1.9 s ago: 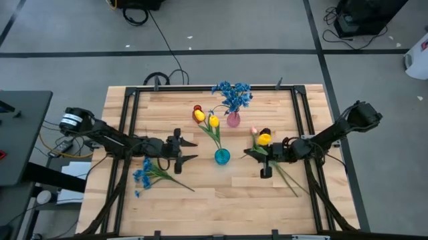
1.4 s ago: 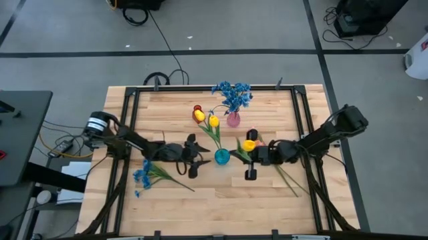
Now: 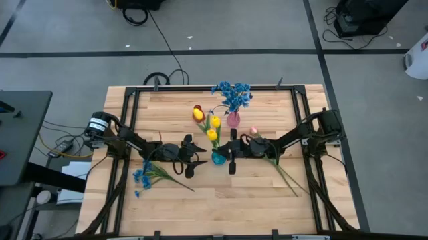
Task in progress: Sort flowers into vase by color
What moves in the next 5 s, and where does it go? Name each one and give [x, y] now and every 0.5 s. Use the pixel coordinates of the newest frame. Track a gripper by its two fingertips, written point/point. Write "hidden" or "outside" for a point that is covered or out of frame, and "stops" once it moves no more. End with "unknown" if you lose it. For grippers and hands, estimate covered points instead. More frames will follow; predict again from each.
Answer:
yellow tulip: [215, 142] [207, 143] [199, 141] [199, 139] [212, 148] [225, 156] [230, 159] stops
yellow tulip: [206, 126] [204, 120] [196, 125] [202, 122] [207, 122] [212, 123] stops
yellow tulip: [217, 131] [211, 123] [205, 127] [209, 125] [212, 127] [214, 129] stops
robot's left gripper: [206, 151]/[207, 161] [207, 151]/[207, 161] [206, 151]/[207, 161] [207, 151]/[207, 161] [208, 151]/[209, 161] [208, 151]/[209, 161] [202, 148]/[202, 159] [197, 147]/[197, 157] [192, 143]/[192, 154] stops
robot's right gripper: [213, 150]/[213, 149] [213, 152]/[214, 146] [213, 155]/[215, 146] [215, 158]/[216, 149] [217, 160]/[219, 151] [220, 159]/[222, 149] [229, 155]/[231, 146] [242, 153]/[245, 144] [253, 154]/[257, 147] [273, 169]/[277, 164] [281, 171]/[284, 168]

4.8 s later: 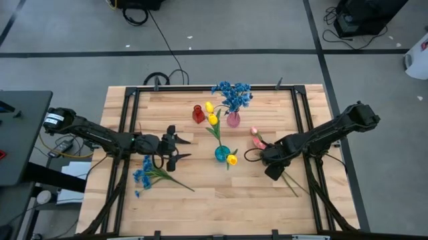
pink tulip: [269, 153] [271, 152] [272, 151] [268, 145] [260, 135] [260, 139] [249, 135] [252, 124] [233, 125] [216, 127] [213, 127]
pink tulip: [276, 163] [277, 163] [276, 160] [269, 153] stops
robot's left gripper: [191, 144]/[191, 154] [190, 144]/[190, 155] [190, 144]/[190, 154] [190, 143]/[191, 154] [193, 134]/[194, 145] [192, 162]/[186, 173] [205, 157]/[201, 170] [209, 134]/[210, 148] [219, 130]/[220, 142] [219, 129]/[221, 138] [219, 135]/[219, 135]
robot's right gripper: [278, 170]/[281, 166] [282, 171]/[284, 169] [284, 167]/[285, 166] [271, 149]/[271, 149] [254, 140]/[255, 140] [251, 153]/[250, 152] [242, 147]/[242, 146] [239, 134]/[239, 133] [221, 135]/[221, 134] [211, 134]/[211, 133] [214, 135]/[214, 133]

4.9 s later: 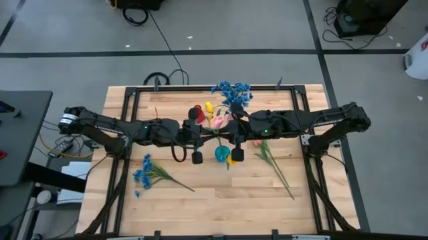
pink tulip: [215, 127] [205, 127] [184, 105] [188, 90] [194, 89] [201, 93] [210, 101] [214, 105] stops
robot's left gripper: [219, 134]/[219, 134] [211, 132]/[211, 132] [195, 114]/[195, 114] [192, 98]/[192, 98] [195, 93]/[195, 93] [201, 106]/[201, 106] [202, 109]/[203, 112] [196, 105]/[197, 111] [188, 114]/[189, 119] [190, 119]/[190, 125] [190, 119]/[190, 125]
robot's right gripper: [214, 134]/[214, 132] [223, 137]/[223, 127] [233, 142]/[233, 131] [242, 134]/[243, 124] [242, 125]/[244, 115] [243, 122]/[246, 114] [243, 124]/[246, 116] [249, 135]/[252, 128] [264, 162]/[267, 158] [271, 167]/[274, 163] [276, 172]/[280, 168]

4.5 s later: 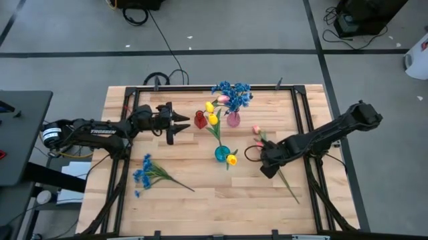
pink tulip: [270, 153] [268, 153] [266, 154] [268, 150] [268, 147] [266, 139] [261, 127] [262, 111] [245, 99] [220, 98] [214, 97]
pink tulip: [275, 167] [275, 167] [275, 167] [274, 161] [263, 149] stops
robot's left gripper: [190, 119]/[190, 125] [190, 119]/[190, 125] [190, 119]/[190, 125] [190, 120]/[190, 126] [189, 121]/[190, 126] [190, 123]/[190, 129] [194, 124]/[194, 130] [199, 118]/[199, 126] [214, 110]/[214, 118] [219, 106]/[219, 114] [220, 104]/[220, 112]
robot's right gripper: [271, 167]/[274, 163] [276, 172]/[280, 168] [278, 170]/[278, 170] [278, 164]/[278, 164] [272, 152]/[272, 151] [267, 149]/[268, 149] [257, 134]/[257, 134] [258, 118]/[258, 118] [238, 109]/[238, 109] [219, 108]/[219, 108] [215, 108]/[215, 107]

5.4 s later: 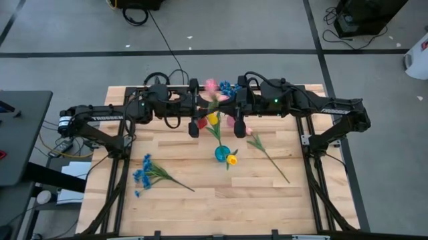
pink tulip: [213, 97] [214, 101] [207, 100] [179, 94] [164, 89] [181, 88] [194, 91] [191, 98] [189, 102] [189, 106] [188, 108]
robot's left gripper: [220, 106]/[220, 108] [220, 109]/[220, 109] [219, 109]/[219, 109] [192, 99]/[192, 99] [175, 93]/[175, 93] [190, 95]/[190, 95] [199, 100]/[199, 101] [196, 105]/[196, 105] [197, 109]/[197, 109] [201, 113]/[201, 113] [197, 111]/[199, 115]
robot's right gripper: [214, 109]/[215, 106] [216, 111]/[217, 99] [221, 113]/[223, 98] [238, 119]/[240, 105] [250, 128]/[252, 116] [249, 129]/[252, 117] [248, 129]/[251, 118] [247, 130]/[250, 118] stops

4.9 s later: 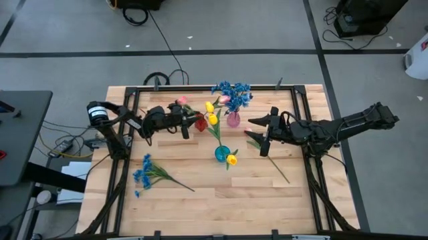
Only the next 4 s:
pink tulip: [263, 149] [263, 149] [263, 149] [263, 149] [263, 135] [263, 121] [263, 107] [248, 106] [225, 111]
robot's left gripper: [200, 112]/[201, 116] [192, 114]/[193, 119] [190, 117]/[192, 122] [186, 118]/[188, 123] [187, 120]/[189, 125] [189, 143]/[186, 149] [194, 126]/[193, 133] [204, 117]/[204, 124] [213, 123]/[212, 131]
robot's right gripper: [245, 131]/[248, 121] [253, 137]/[258, 130] [261, 154]/[265, 148] [266, 157]/[269, 152] [268, 156]/[268, 155] [270, 137]/[270, 137] [262, 122]/[262, 121] [250, 113]/[250, 112] [221, 120]/[221, 120]

